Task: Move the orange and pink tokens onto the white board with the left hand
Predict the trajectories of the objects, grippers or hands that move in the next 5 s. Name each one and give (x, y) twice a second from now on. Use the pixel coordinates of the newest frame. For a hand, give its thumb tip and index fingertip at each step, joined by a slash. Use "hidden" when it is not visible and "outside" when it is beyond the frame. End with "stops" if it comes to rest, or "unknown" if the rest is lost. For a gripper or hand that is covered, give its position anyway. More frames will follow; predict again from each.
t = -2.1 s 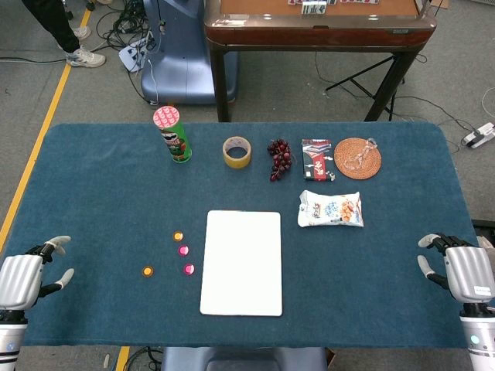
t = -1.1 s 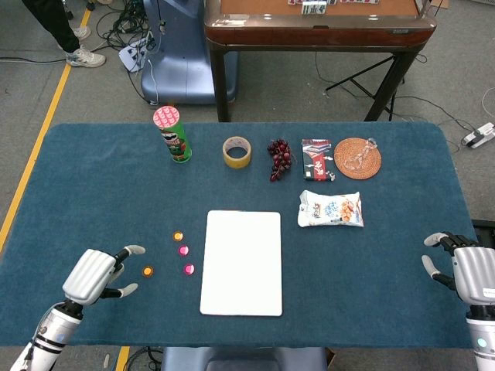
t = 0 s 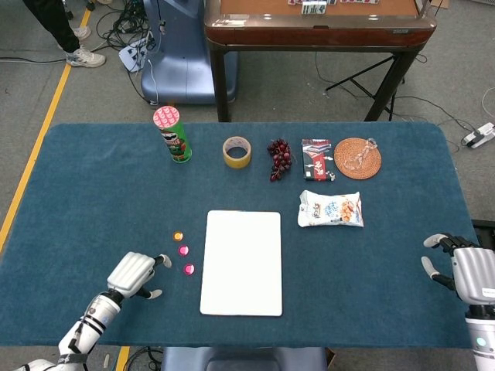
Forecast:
orange token: hidden (148, 271) (148, 271) (148, 271) (148, 271) (148, 271) (148, 271) (148, 270) (174, 269) (209, 268) (229, 276)
left robot hand: (161, 291)/(169, 266) (154, 287)/(161, 263) (152, 284)/(156, 262) (150, 280)/(153, 261) (149, 280)/(152, 262) (148, 279)/(150, 264) (148, 277)/(150, 265) (148, 276)/(150, 264) (174, 275)/(177, 262) (207, 276)/(214, 262) (223, 282)/(233, 266)

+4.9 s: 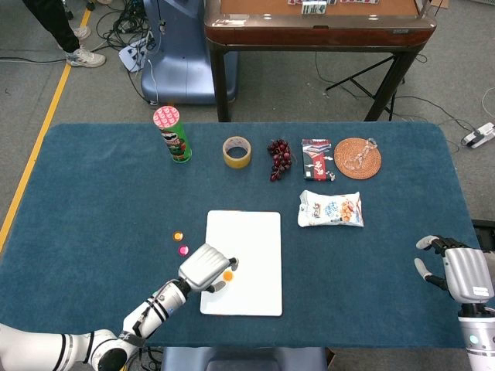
orange token: (178, 236) (178, 236) hidden hidden (178, 236) (178, 236) (178, 236) (177, 236) (192, 236) (219, 242) (235, 254)
left robot hand: (224, 284)/(234, 270) (219, 274)/(233, 249) (200, 257)/(206, 237) (189, 247)/(194, 230) (183, 243)/(186, 228) (179, 243)/(181, 229) (177, 243)/(179, 229) (176, 242)/(178, 230) (190, 242)/(193, 230) (217, 249)/(222, 236) (232, 261)/(238, 248)

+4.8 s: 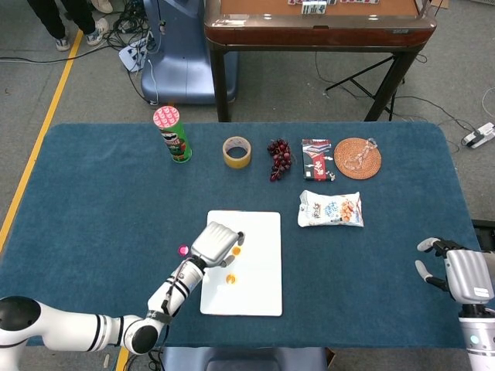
orange token: (236, 250) (233, 259) (230, 265) stops
left robot hand: (234, 257)/(240, 244) (230, 266)/(236, 253) (226, 271)/(235, 255) (217, 272)/(230, 251) (204, 279)/(215, 262) (199, 279)/(207, 263) (192, 277)/(199, 262) (189, 276)/(194, 263) stops
right robot hand: (416, 261)/(418, 249) (414, 261)/(416, 249) (413, 260)/(414, 249) (411, 260)/(412, 247) stops

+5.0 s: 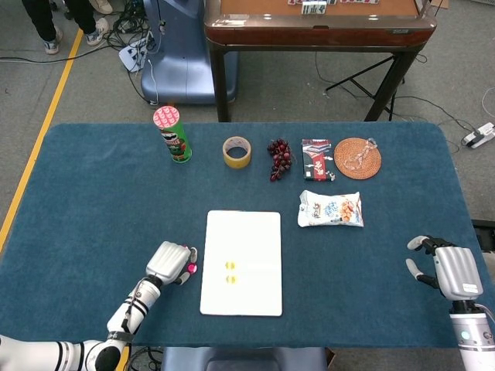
pink token: (192, 268) (213, 254) (232, 240) (244, 231) (249, 230) stops
left robot hand: (189, 273)/(193, 262) (210, 260)/(215, 248) (229, 247)/(236, 234) (241, 237)/(247, 225) (239, 238)/(250, 218) (213, 248)/(223, 228) (195, 256)/(203, 237) (187, 260)/(193, 243) (184, 258)/(186, 243) (183, 257)/(185, 244) (190, 251)/(192, 239)

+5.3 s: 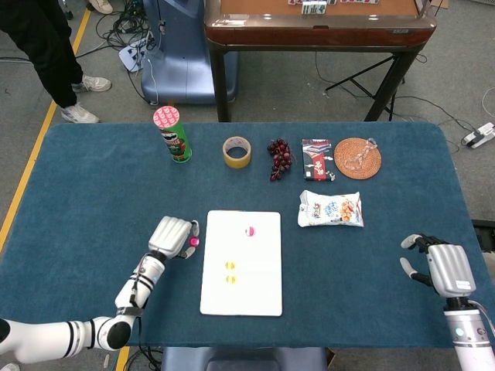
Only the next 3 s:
pink token: (194, 242) (233, 238) (241, 239) (251, 243) stops
left robot hand: (194, 248)/(196, 236) (232, 246)/(236, 232) (241, 247)/(244, 233) (250, 250)/(254, 237) (252, 249)/(258, 235) (247, 246)/(256, 226) (196, 232)/(204, 203)

